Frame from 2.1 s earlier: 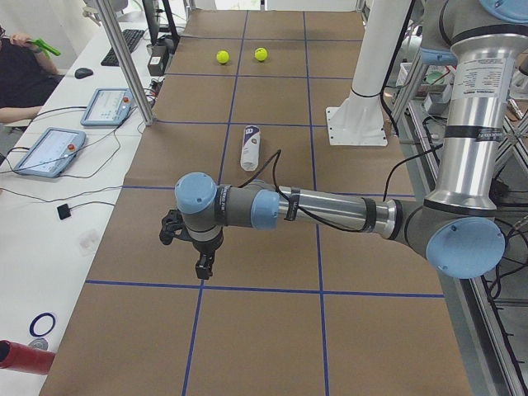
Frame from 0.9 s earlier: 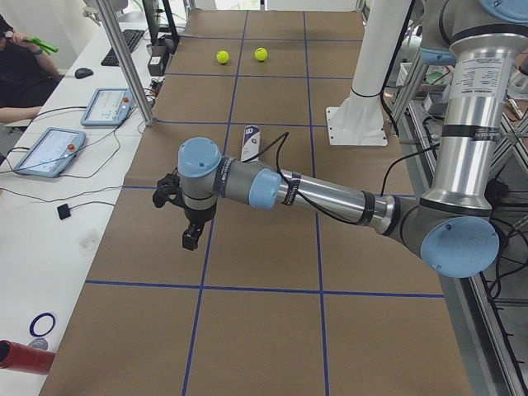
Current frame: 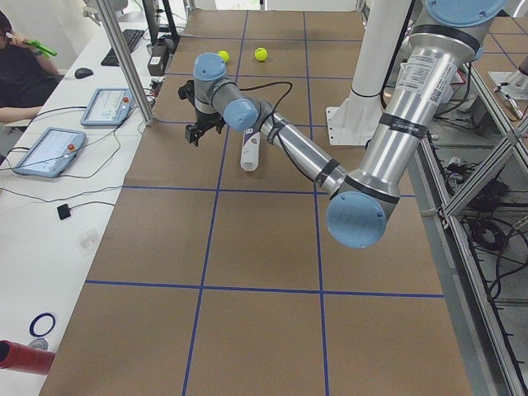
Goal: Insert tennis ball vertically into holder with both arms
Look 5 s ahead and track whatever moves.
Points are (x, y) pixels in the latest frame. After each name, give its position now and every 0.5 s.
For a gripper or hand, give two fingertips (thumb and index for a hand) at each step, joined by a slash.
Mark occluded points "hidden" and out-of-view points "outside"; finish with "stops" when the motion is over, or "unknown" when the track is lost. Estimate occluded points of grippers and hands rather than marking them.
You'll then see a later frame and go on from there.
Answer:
robot's left gripper: (196, 147)/(217, 135) (227, 117)/(247, 109) (240, 105)/(260, 103) (244, 106)/(263, 106) (243, 115)/(262, 117) (244, 121)/(262, 123) (243, 125)/(262, 127) (244, 128)/(263, 130) stops

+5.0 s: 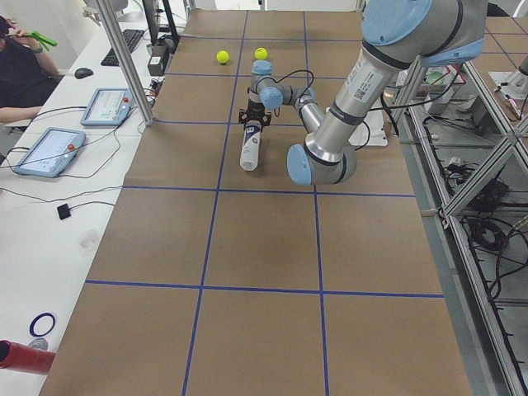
white tennis ball can: (251, 147) (247, 127) (243, 107) (240, 91) (239, 96) (237, 101) (236, 106) (237, 108) stops
human hand: (26, 32)/(29, 38) (26, 32)/(29, 38) (26, 33)/(29, 38) (26, 33)/(29, 39) (26, 32)/(28, 38) (25, 31)/(28, 37) (25, 31)/(27, 36) (24, 29)/(25, 35) (24, 28)/(22, 33) (22, 29)/(19, 34) (20, 30)/(16, 35)
robot's left gripper: (245, 130)/(260, 132) (240, 108)/(255, 110) (234, 78)/(248, 77) (228, 68)/(242, 64) (226, 84)/(240, 78) (226, 85)/(240, 79) (228, 91)/(241, 84) (228, 92)/(242, 86) (228, 93)/(242, 86) (227, 94)/(244, 85) (227, 80)/(245, 71)

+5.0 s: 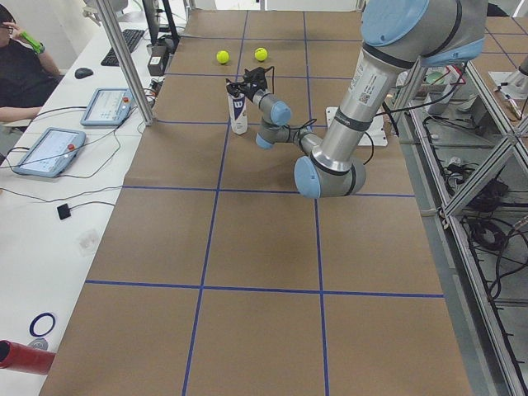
green-handled reacher tool: (30, 39) (30, 36) (30, 33) (34, 31) (38, 29) stops
robot's left gripper: (228, 80)/(245, 72) (229, 90)/(247, 82) (232, 113)/(248, 103) (232, 121)/(248, 112) (232, 124)/(247, 114) (231, 126)/(247, 116) stops
robot's right gripper: (259, 5)/outside (255, 1)/outside (253, 11)/(253, 6) (252, 33)/(254, 28) (258, 47)/(258, 40) (261, 52)/(260, 44) (262, 55)/(260, 47) (262, 59)/(260, 50) (262, 60)/(260, 51) (263, 60)/(261, 54) (259, 56)/(258, 51)

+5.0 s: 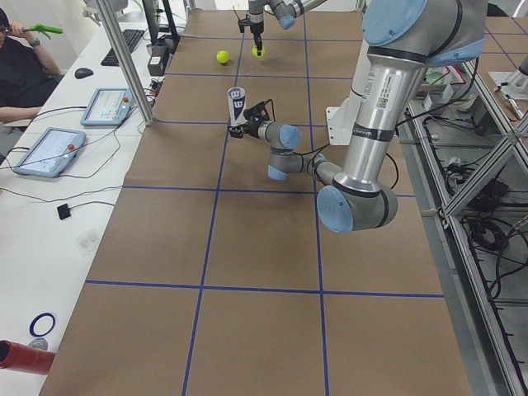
yellow tennis ball: (258, 51) (252, 46) (245, 41) (241, 38) stops
human hand: (24, 28)/(22, 34) (25, 26)/(22, 32) (25, 24)/(21, 29) (26, 22)/(21, 28) (26, 22)/(21, 28) (26, 22)/(21, 28) (26, 22)/(21, 28) (26, 22)/(21, 28) (26, 22)/(20, 28) (27, 22)/(18, 26) (29, 21)/(16, 25)
robot's left gripper: (229, 127)/(244, 117) (232, 131)/(247, 121) (245, 129)/(260, 120) (244, 121)/(259, 113) (238, 123)/(252, 114) (237, 123)/(251, 115) (235, 120)/(250, 112) (231, 120)/(245, 111) stops
robot's right gripper: (260, 57)/(258, 51) (251, 48)/(249, 44) (245, 44)/(244, 40) (242, 42)/(242, 40) stops

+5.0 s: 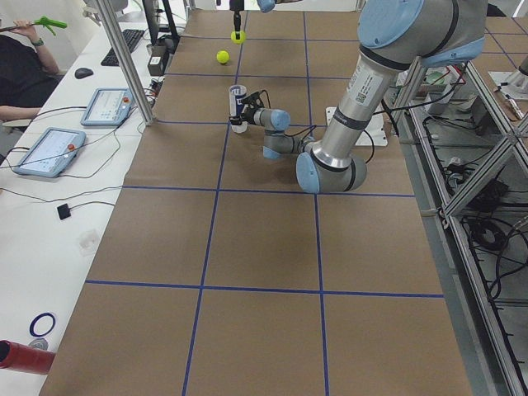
yellow tennis ball: (238, 37) (235, 38) (236, 45) (237, 53) (235, 65) (232, 77) (233, 81) (233, 84) (233, 87) (232, 89) (232, 91)
human hand: (29, 21)/(16, 25) (27, 21)/(15, 24) (31, 20)/(19, 23) (35, 20)/(23, 22) (35, 20)/(23, 23) (35, 21)/(23, 23) (36, 21)/(24, 23) (37, 22)/(24, 24) stops
robot's right gripper: (239, 42)/(239, 39) (236, 42)/(236, 40) (235, 46)/(236, 45) (238, 57)/(240, 57) (237, 73)/(239, 71) (231, 82)/(233, 79) (232, 86)/(234, 83) (232, 87)/(235, 83) (232, 86)/(236, 81) (232, 85)/(235, 80) (232, 85)/(233, 83)

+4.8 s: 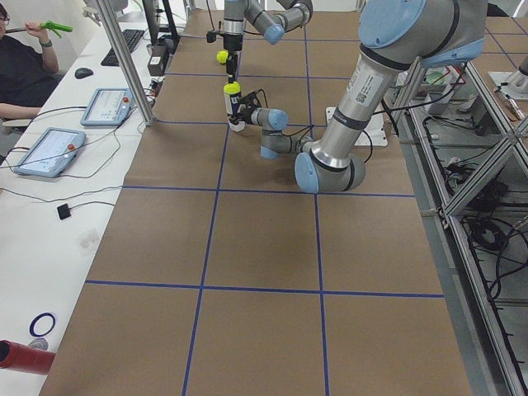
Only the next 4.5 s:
yellow tennis ball: (232, 89) (233, 95) (233, 101) (233, 103) (233, 104) (233, 103) (233, 103) stops
robot's right gripper: (232, 85)/(233, 83) (232, 84)/(232, 84) (232, 85)/(232, 85) (235, 89)/(235, 89) (227, 78)/(227, 78) (207, 45)/(209, 42) (212, 41)/(210, 34) (217, 50)/(214, 41) (222, 59)/(219, 50) (226, 62)/(224, 53)

